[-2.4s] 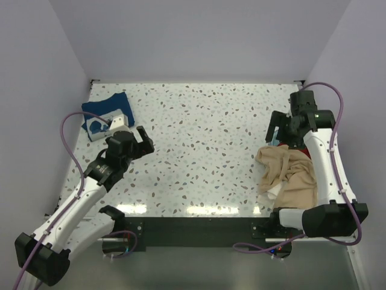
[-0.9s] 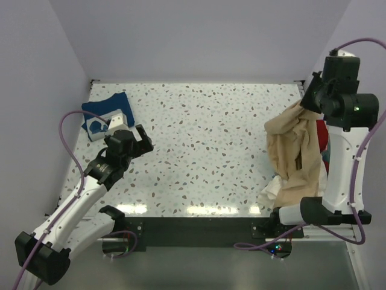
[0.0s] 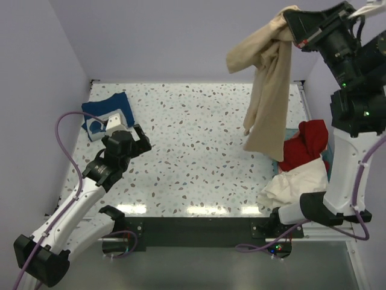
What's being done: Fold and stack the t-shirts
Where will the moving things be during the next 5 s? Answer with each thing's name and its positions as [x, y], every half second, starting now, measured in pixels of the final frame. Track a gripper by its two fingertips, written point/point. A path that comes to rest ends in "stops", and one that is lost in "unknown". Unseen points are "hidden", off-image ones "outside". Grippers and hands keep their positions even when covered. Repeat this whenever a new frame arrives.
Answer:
tan t-shirt: [265, 82] [187, 86] [172, 147] [171, 148] [171, 148] [173, 147] [178, 144] [178, 143] [176, 140] [175, 141] [171, 139]
robot's left gripper: [127, 146]/[147, 138] [122, 149]/[142, 140] [119, 154]/[139, 144] [122, 176]/[139, 165] [129, 181]/[145, 171] [142, 172]/[144, 171] [149, 151]/[149, 151] [146, 146]/[146, 146] [132, 110]/[132, 109] [130, 111]/[130, 111] [125, 104]/[125, 104]
robot's right gripper: [287, 11]/[287, 11] [199, 36]/[200, 36] [208, 103]/[229, 103] [190, 156]/[208, 153] [205, 176]/[222, 174] [213, 177]/[215, 177] [220, 155]/[220, 155] [214, 169]/[215, 169] [203, 174]/[213, 173] [205, 181]/[215, 179] [222, 170]/[222, 170]

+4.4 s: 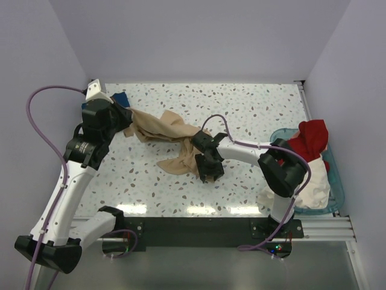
tan t-shirt: [176, 141] [171, 140] [174, 129] [173, 120] [188, 125] [190, 135] [192, 146] [192, 146] [192, 146] [191, 134] [192, 131]
robot's left gripper: [130, 111]/[130, 111] [126, 106]/[126, 106] [113, 90]/[113, 90] [72, 80]/[72, 80] [111, 79]/[111, 79] [128, 147]/[143, 139] [130, 161]/[146, 153] [141, 151]/[157, 144] [143, 156]/[159, 150] [144, 159]/[160, 153] [113, 155]/[129, 145]
robot's right gripper: [204, 181]/[214, 179] [219, 173]/[219, 173] [249, 102]/[249, 102] [302, 66]/[302, 66] [287, 36]/[287, 36] [237, 67]/[257, 71] [213, 135]/[232, 136] [221, 162]/[240, 165] [224, 163]/[244, 165] [230, 140]/[248, 142] [232, 121]/[249, 123]

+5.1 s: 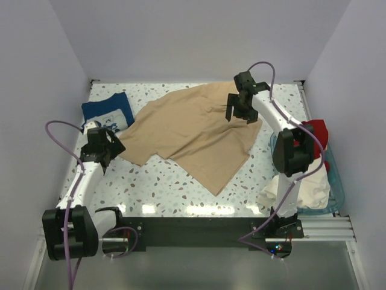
tan t-shirt: [192, 130] [192, 129] [192, 129] [192, 129] [192, 129] [192, 129] [193, 129] [193, 129] [192, 130] [187, 122] [180, 111]
robot's left gripper: [105, 158]/[120, 147] [99, 157]/[112, 147] [100, 155]/[113, 145] [100, 156]/[114, 145] [101, 159]/[114, 149] [104, 158]/[113, 151] [107, 150]/[112, 147] [114, 147]/[114, 147] [112, 138]/[112, 138] [106, 120]/[106, 120] [59, 50]/[59, 50]
robot's right gripper: [229, 121]/[246, 123] [216, 181]/[228, 180] [214, 189]/[221, 189] [216, 192]/[220, 192] [217, 194]/[219, 194] [220, 195]/[220, 195] [221, 195]/[221, 195] [222, 195]/[222, 195] [227, 185]/[227, 185] [238, 139]/[238, 139] [288, 103]/[288, 103]

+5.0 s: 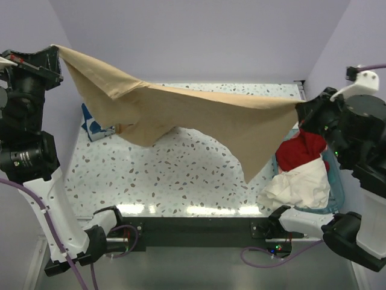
tan t-shirt: [180, 111] [166, 132] [188, 85] [180, 86] [173, 126] [188, 149] [192, 152] [192, 152] [192, 149] [193, 141] [192, 131]
robot's left gripper: [54, 45]/[54, 45] [90, 38]/[90, 38] [86, 8]/[86, 8] [24, 3]/[24, 3] [80, 5]/[80, 5] [139, 89]/[148, 83] [140, 118]/[151, 113] [145, 140]/[156, 135] [149, 144]/[159, 138] [152, 127]/[161, 121] [151, 114]/[161, 110]
robot's right gripper: [297, 102]/[297, 102] [271, 91]/[271, 91] [288, 59]/[288, 59] [347, 68]/[347, 68] [284, 84]/[284, 84] [248, 97]/[266, 101] [233, 114]/[252, 117] [232, 148]/[250, 152] [231, 154]/[249, 159] [228, 144]/[245, 150] [225, 134]/[242, 139]

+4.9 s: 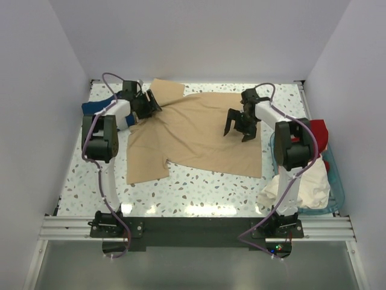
tan t-shirt: [192, 131] [192, 130] [192, 130] [192, 130] [192, 130] [192, 130] [192, 130] [192, 132] [192, 134] [191, 139] [190, 144]
robot's left gripper: [151, 115]/[161, 110] [150, 119]/[162, 115] [128, 170]/[139, 164] [124, 180]/[130, 173] [130, 177]/[130, 177] [129, 173]/[129, 173] [129, 173]/[129, 173] [128, 171]/[128, 171] [122, 163]/[122, 163] [113, 172]/[113, 172] [112, 178]/[112, 178]
robot's right gripper: [225, 135]/[242, 141] [224, 130]/[241, 135] [228, 132]/[246, 138] [231, 144]/[249, 150] [235, 148]/[253, 153] [249, 167]/[261, 171] [254, 170]/[261, 173] [255, 171]/[256, 172] [257, 180]/[257, 180] [256, 188]/[256, 188] [257, 196]/[257, 196]

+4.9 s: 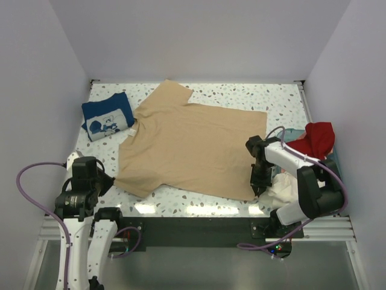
tan t-shirt: [189, 144] [191, 141] [193, 137] [193, 133] stops
robot's left gripper: [112, 179]/[112, 179] [120, 155]/[120, 155] [125, 124]/[125, 124] [130, 115]/[130, 115] [133, 109]/[133, 109] [132, 99]/[142, 96] [133, 122]/[144, 117] [136, 140]/[147, 135] [137, 148]/[148, 142] [134, 146]/[146, 141] [138, 148]/[149, 143]
robot's right gripper: [257, 196]/[257, 196] [253, 184]/[253, 184] [255, 173]/[255, 173] [260, 166]/[260, 166] [261, 163]/[262, 163] [255, 143]/[267, 150] [249, 151]/[261, 158] [242, 161]/[255, 167] [243, 152]/[255, 157] [247, 146]/[259, 153] [244, 165]/[256, 171]

